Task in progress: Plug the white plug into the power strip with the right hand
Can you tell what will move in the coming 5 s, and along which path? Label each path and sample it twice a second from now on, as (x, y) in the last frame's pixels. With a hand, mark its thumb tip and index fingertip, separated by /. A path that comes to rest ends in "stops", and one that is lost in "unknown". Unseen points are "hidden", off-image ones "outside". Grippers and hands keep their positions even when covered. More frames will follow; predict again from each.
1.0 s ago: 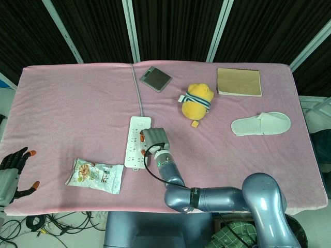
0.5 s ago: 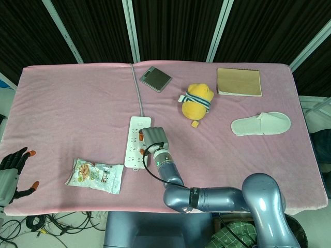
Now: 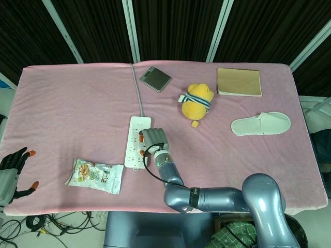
right robot hand: (141, 151)/(141, 142) (141, 151)/(142, 142) (138, 151)/(137, 142) (138, 151)/(136, 142) (138, 151)/(137, 143) (137, 152)/(135, 143) (139, 152)/(138, 143) (139, 153)/(136, 143) (138, 153)/(136, 143) (139, 152)/(138, 141) (143, 148)/(139, 134)

